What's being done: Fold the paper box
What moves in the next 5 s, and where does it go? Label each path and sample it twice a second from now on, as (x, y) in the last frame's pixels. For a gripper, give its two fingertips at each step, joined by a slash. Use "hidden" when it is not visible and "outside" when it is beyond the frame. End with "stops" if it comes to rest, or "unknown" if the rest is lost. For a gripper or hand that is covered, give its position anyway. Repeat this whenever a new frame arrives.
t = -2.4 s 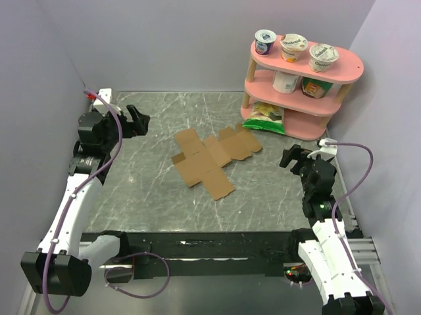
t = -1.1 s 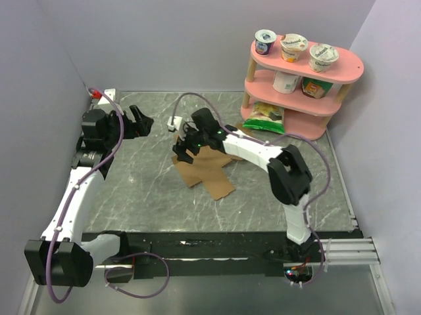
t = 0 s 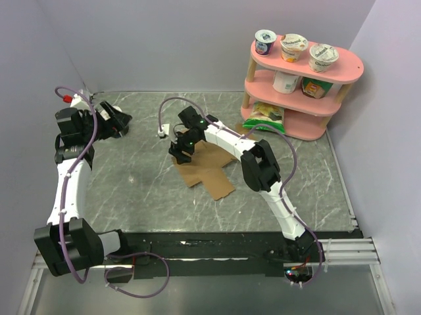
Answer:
brown cardboard box blank: (212, 159) (212, 159) (207, 175) (213, 160) (227, 149) (233, 134) (236, 147) (222, 177) (220, 178) (218, 179) (215, 180)
robot's left gripper: (114, 125)/(130, 117) (114, 125)/(130, 117) (115, 123)/(131, 116) (126, 118)/(141, 116) (153, 122)/(166, 125) (158, 119)/(170, 124) (127, 93)/(141, 94) (147, 112)/(160, 112) (179, 135)/(190, 138) (192, 149)/(195, 150) (197, 150)/(197, 150)
robot's right gripper: (178, 164)/(179, 151) (182, 165)/(182, 158) (180, 161)/(180, 161) (192, 127)/(192, 127) (223, 121)/(223, 121) (240, 107)/(240, 107) (252, 120)/(252, 120) (232, 146)/(232, 146) (227, 144)/(227, 144) (227, 143)/(227, 143) (225, 150)/(239, 141)

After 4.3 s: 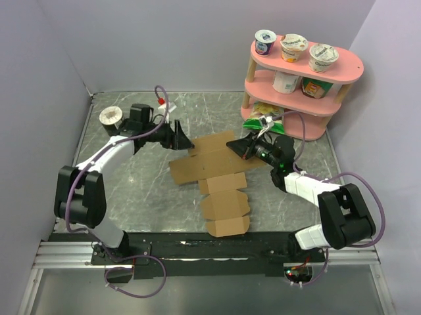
brown cardboard box blank: (219, 179) (216, 180) (214, 179) (214, 182) (212, 182) stops
robot's left gripper: (185, 144)/(194, 147) (196, 150)/(196, 150) (197, 152)/(197, 152) (199, 157)/(199, 157) (197, 158)/(197, 158) (184, 154)/(201, 165) (170, 164)/(189, 168) (175, 170)/(183, 169) (186, 169)/(193, 168) (188, 169)/(196, 168) (175, 151)/(184, 151)
robot's right gripper: (227, 143)/(227, 143) (225, 146)/(229, 144) (228, 141)/(241, 125) (215, 157)/(221, 139) (211, 162)/(212, 158) (211, 159)/(211, 159) (213, 156)/(213, 156) (212, 157)/(212, 157) stops

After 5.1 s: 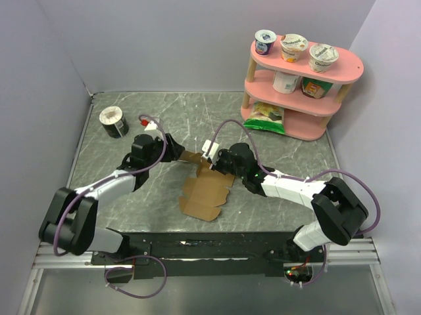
brown cardboard box blank: (210, 183) (210, 184) (209, 182) (209, 181) (209, 182) (212, 185) (215, 189) (216, 193) (217, 186) (216, 181) (214, 179)
robot's left gripper: (176, 148)/(184, 148) (192, 158)/(200, 159) (172, 151)/(184, 150) (156, 151)/(170, 148) (164, 137)/(175, 133) (184, 151)/(193, 152) (193, 163)/(202, 165) (195, 164)/(204, 168) (192, 159)/(202, 164) (187, 156)/(198, 159) (186, 163)/(196, 167)
robot's right gripper: (210, 159)/(210, 159) (209, 158)/(209, 158) (210, 156)/(210, 155) (212, 154)/(212, 153) (212, 154)/(212, 153) (213, 153)/(213, 153) (217, 155)/(217, 155) (220, 160)/(220, 160) (219, 153)/(220, 152) (215, 153)/(215, 153) (214, 151)/(214, 151)

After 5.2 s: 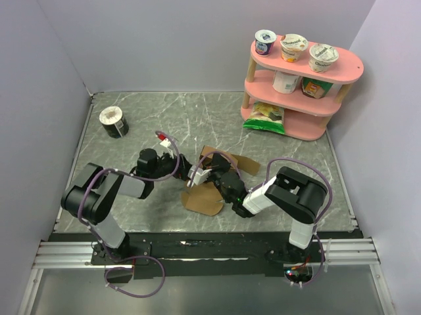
robot's left gripper: (189, 163)/(200, 169) (190, 160)/(203, 167) (196, 160)/(205, 164) (202, 160)/(205, 162) (203, 160)/(205, 161) (198, 160)/(199, 160) (194, 163)/(195, 163) (192, 164)/(193, 164) (191, 165)/(192, 165) (191, 166)/(193, 166) (188, 167)/(195, 169)
robot's right gripper: (214, 152)/(214, 152) (213, 154)/(214, 153) (214, 154)/(214, 154) (215, 155)/(215, 154) (216, 158)/(218, 154) (222, 163)/(237, 153) (221, 164)/(232, 167) (204, 164)/(212, 173) (209, 157)/(216, 167) (208, 155)/(212, 161) (207, 156)/(210, 159)

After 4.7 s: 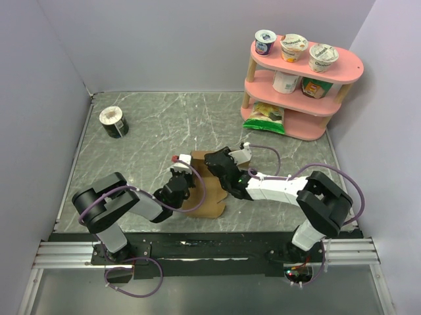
robot's left gripper: (190, 166)/(193, 166) (188, 167)/(197, 169) (189, 166)/(199, 168) (194, 163)/(195, 163) (193, 161)/(193, 161) (187, 159)/(188, 159) (181, 165)/(195, 169) (174, 163)/(194, 169) (179, 164)/(196, 169) (184, 161)/(195, 165) (185, 162)/(193, 164)
robot's right gripper: (207, 155)/(210, 158) (208, 157)/(210, 159) (209, 157)/(210, 159) (210, 158)/(211, 159) (212, 158)/(213, 160) (214, 159)/(221, 167) (228, 157)/(240, 169) (241, 156)/(257, 161) (221, 149)/(235, 152) (207, 149)/(220, 153) (206, 155)/(219, 159)

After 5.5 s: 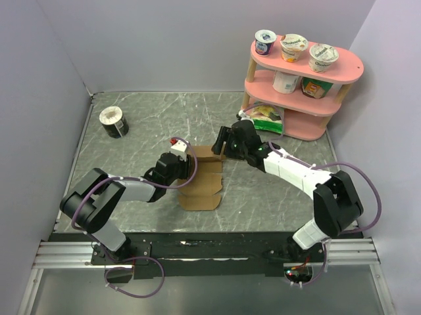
robot's right gripper: (213, 149)/(228, 152) (206, 151)/(221, 153) (203, 151)/(218, 154) (210, 149)/(226, 151) (207, 151)/(222, 153) (203, 150)/(216, 152) (204, 151)/(212, 154) (206, 150)/(209, 152) (207, 150)/(208, 151) (212, 156)/(222, 162) (227, 165)/(233, 167)

